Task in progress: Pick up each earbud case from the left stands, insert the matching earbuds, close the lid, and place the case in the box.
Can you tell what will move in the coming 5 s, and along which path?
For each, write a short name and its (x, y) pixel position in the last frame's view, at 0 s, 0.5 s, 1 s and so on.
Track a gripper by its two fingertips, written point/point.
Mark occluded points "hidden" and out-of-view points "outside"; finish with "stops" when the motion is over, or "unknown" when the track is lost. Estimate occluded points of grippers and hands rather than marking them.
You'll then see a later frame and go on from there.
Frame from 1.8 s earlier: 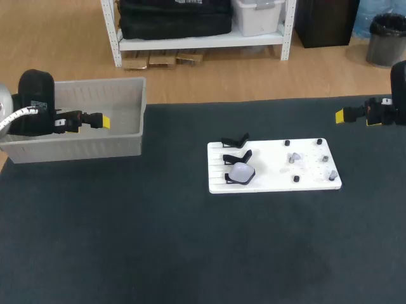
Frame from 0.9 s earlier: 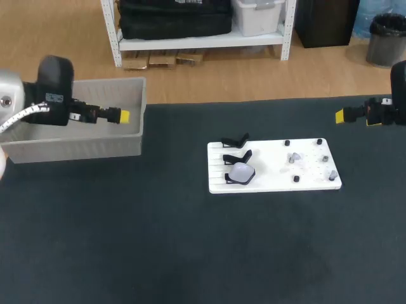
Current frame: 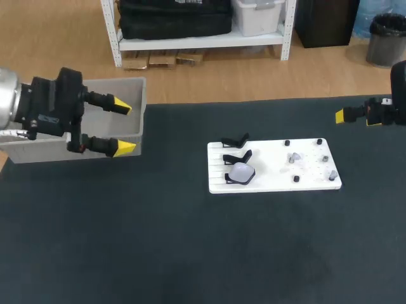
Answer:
lavender earbud case: (241, 173) (241, 173) (241, 173) (241, 173) (241, 173) (241, 172) (241, 171) (242, 169) (244, 161) (250, 141) (254, 133)
robot's left gripper: (129, 111)/(133, 145) (175, 141)/(180, 173) (206, 153)/(214, 183) (220, 158)/(227, 187) (231, 159)/(237, 187) (234, 163)/(240, 186) (238, 165)/(243, 184) (242, 173)/(243, 180) (240, 158)/(242, 166) (245, 139)/(247, 147) (263, 130)/(264, 138)
robot's right gripper: (339, 121)/(367, 123) (339, 121)/(367, 123) (339, 121)/(367, 123) (339, 121)/(367, 123) (339, 121)/(367, 123) (339, 121)/(367, 123) (339, 121)/(367, 123) (339, 121)/(367, 123) (339, 121)/(367, 123) (308, 129)/(336, 129) (280, 146)/(309, 143)

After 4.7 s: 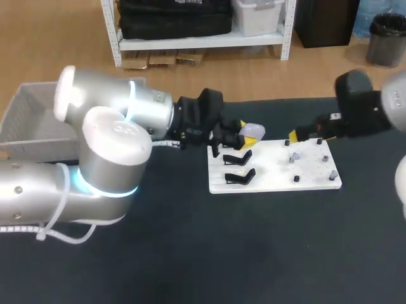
lavender earbud case: (252, 133) (256, 132) (259, 132) (261, 131) (261, 132) (256, 122) (256, 121) (258, 123) stops
robot's left gripper: (252, 133)/(254, 141) (267, 131)/(268, 140) (267, 136)/(268, 144) (266, 133)/(266, 141) (263, 136)/(264, 144) (260, 125)/(260, 133) (259, 124)/(260, 132) (262, 126)/(263, 134) stops
robot's right gripper: (293, 141)/(322, 138) (277, 145)/(305, 142) (276, 136)/(304, 132) (272, 140)/(301, 136) (276, 132)/(304, 124) (311, 154)/(342, 139) (325, 167)/(358, 146) (329, 181)/(361, 158) (326, 180)/(347, 168) (327, 179)/(341, 171) (330, 181)/(343, 175)

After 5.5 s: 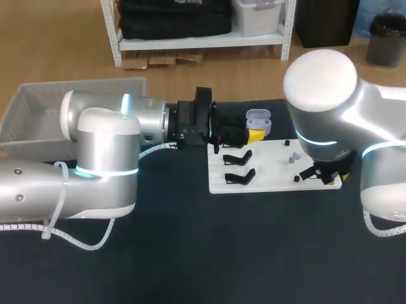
robot's right gripper: (333, 182)/(341, 178) (331, 181)/(341, 177) (331, 180)/(342, 176) (329, 180)/(343, 176) (330, 181)/(343, 176) (331, 181)/(343, 176) (333, 183)/(343, 179) (336, 181)/(339, 180) (339, 178)/(339, 177) (326, 180)/(349, 172) (326, 180)/(345, 173)

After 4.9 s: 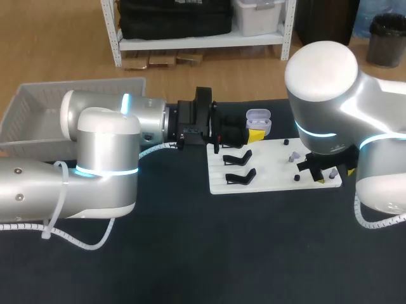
lavender earbud: (334, 173) (334, 173) (336, 170) (341, 164) (345, 157) (341, 156) (315, 144) (295, 136) (270, 115) (262, 114) (261, 117)
robot's right gripper: (324, 181)/(347, 173) (329, 178)/(343, 173) (334, 177)/(340, 175) (333, 165)/(340, 163) (342, 163)/(349, 160) (339, 162)/(347, 161) (315, 149)/(323, 151) (295, 138)/(302, 142) (274, 115)/(280, 119) (265, 113)/(270, 116) (262, 118)/(268, 121)

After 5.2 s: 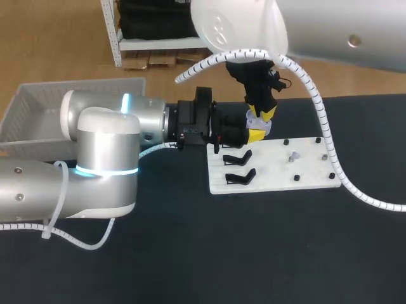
robot's right gripper: (263, 118)/(268, 121) (264, 119)/(268, 122) (264, 121)/(269, 124) (264, 120)/(268, 123) (265, 123)/(269, 126) (263, 122)/(270, 126) (257, 113)/(268, 118) (277, 121)/(292, 126) (284, 125)/(326, 139) (294, 123)/(336, 136) (293, 150)/(329, 161)

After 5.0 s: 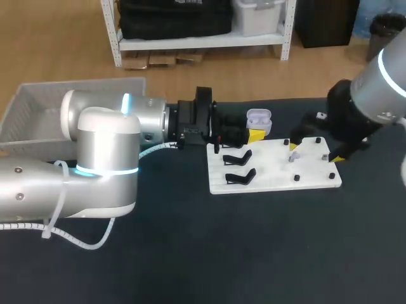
lavender earbud: (295, 156) (295, 156) (295, 156) (295, 156) (295, 156) (296, 156) (296, 156) (299, 149) (303, 141) (306, 132) (280, 116)
robot's right gripper: (293, 150)/(329, 161) (285, 155)/(310, 161) (287, 159)/(306, 163) (286, 161)/(302, 164) (289, 161)/(303, 163) (289, 161)/(302, 164) (290, 161)/(300, 163) (292, 161)/(298, 162) (295, 152)/(301, 153) (303, 136)/(309, 136) (281, 115)/(287, 113)

